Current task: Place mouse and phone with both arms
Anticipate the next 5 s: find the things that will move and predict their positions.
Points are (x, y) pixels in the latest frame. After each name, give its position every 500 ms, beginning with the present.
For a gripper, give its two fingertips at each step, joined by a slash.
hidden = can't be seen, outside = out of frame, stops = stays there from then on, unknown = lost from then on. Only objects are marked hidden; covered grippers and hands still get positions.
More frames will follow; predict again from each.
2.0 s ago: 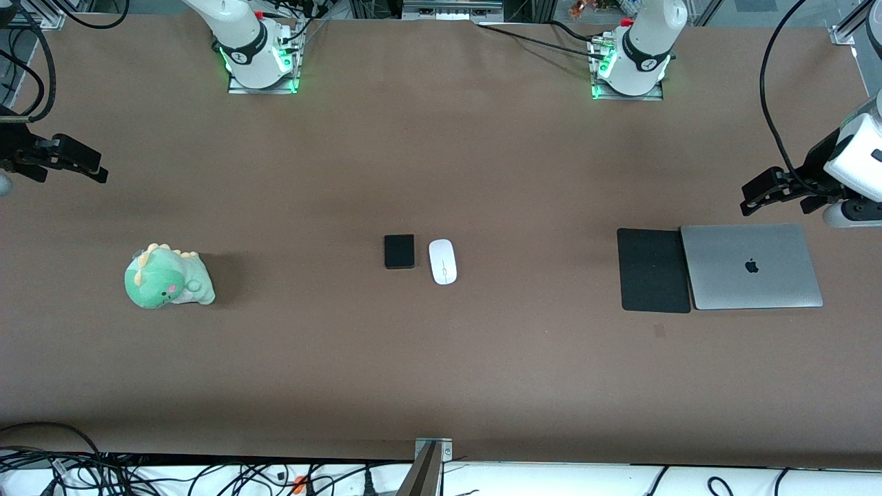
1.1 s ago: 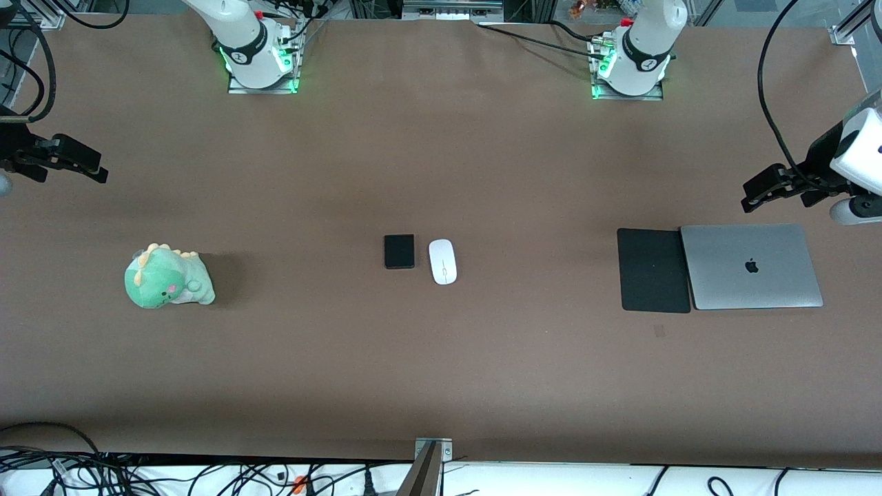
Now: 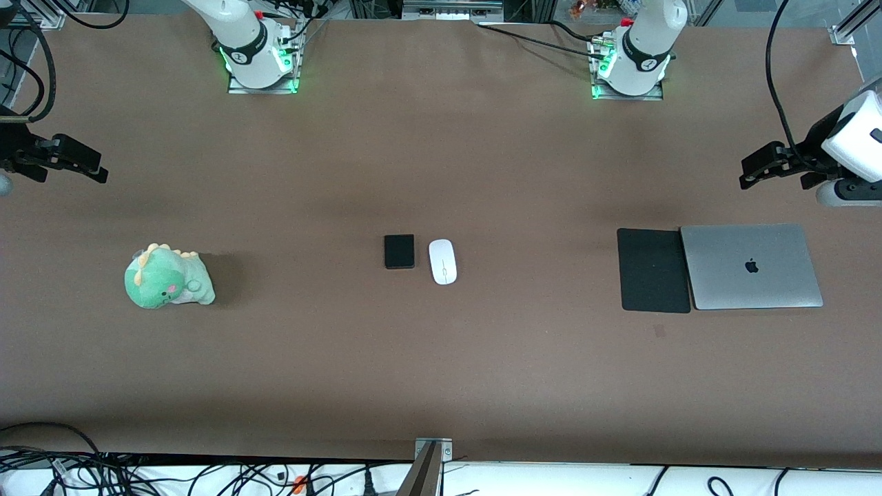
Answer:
robot's left gripper: (743, 184)/(800, 183) (740, 182)/(796, 182) (739, 185)/(795, 184) (739, 185)/(795, 184) (739, 187)/(794, 186) (735, 189)/(790, 189) (672, 216)/(720, 215) (487, 249)/(527, 242) (435, 260)/(469, 249) (429, 264)/(462, 252) (428, 261)/(461, 249)
robot's right gripper: (48, 177)/(103, 178) (48, 177)/(103, 178) (48, 177)/(103, 178) (48, 177)/(103, 178) (49, 177)/(104, 178) (49, 176)/(104, 177) (49, 176)/(104, 177) (48, 178)/(103, 179) (52, 173)/(107, 173) (69, 166)/(122, 166) (122, 184)/(172, 185)

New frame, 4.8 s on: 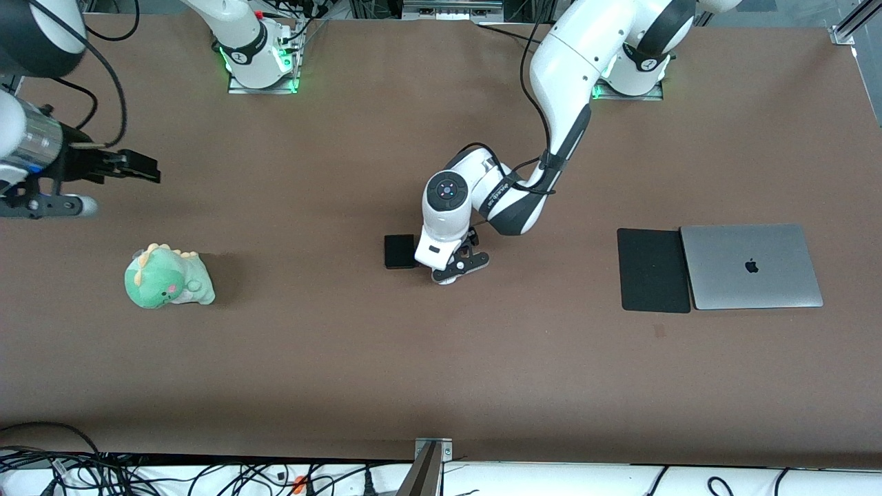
white computer mouse: (442, 262) (442, 262) (446, 262) (504, 287) (564, 313) (645, 302) (638, 276) (637, 271) stops
robot's left gripper: (428, 262)/(461, 250) (429, 261)/(461, 249) (434, 261)/(456, 253) (452, 284)/(474, 274) (552, 319)/(577, 309) (641, 300)/(668, 295) (636, 272)/(662, 269) (639, 268)/(665, 266) (642, 277)/(679, 273) (645, 279)/(682, 275) (712, 255)/(759, 249)
robot's right gripper: (104, 178)/(156, 178) (138, 192)/(187, 195) (157, 200)/(205, 205) (169, 208)/(216, 212) (210, 222)/(255, 227) (281, 245)/(323, 251) (347, 257)/(385, 263) (376, 252)/(411, 254) (381, 249)/(415, 246) stops

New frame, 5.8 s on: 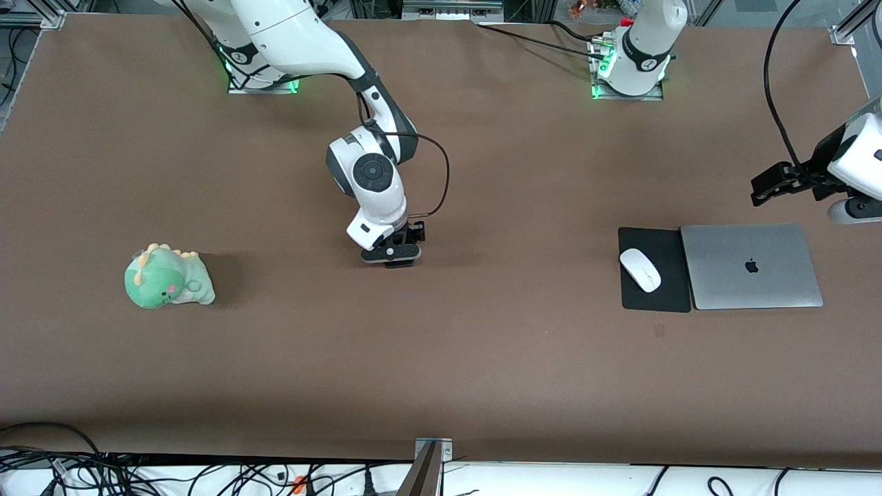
small black phone: (400, 251) (400, 251) (400, 251) (395, 253) (347, 272) (296, 286) (262, 289) (253, 288) stops
robot's right gripper: (383, 247)/(412, 245) (382, 248)/(411, 245) (382, 248)/(410, 245) (378, 249)/(408, 247) (333, 268)/(363, 263) (272, 281)/(303, 276) (246, 284)/(276, 281) (233, 284)/(264, 280) (223, 286)/(260, 281) (185, 279)/(225, 275) (118, 219)/(162, 216)

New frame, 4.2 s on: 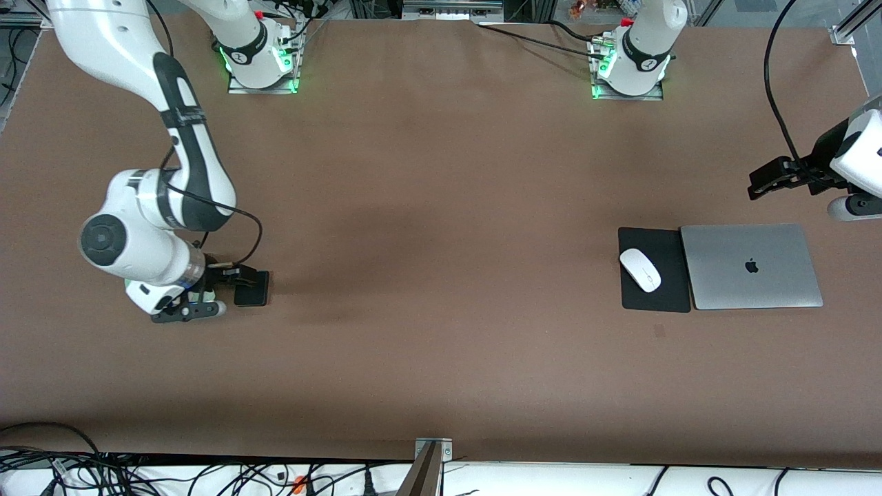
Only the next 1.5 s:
robot's right gripper: (211, 287)/(250, 282) (156, 255)/(198, 252) (83, 196)/(134, 193) (42, 168)/(101, 166)

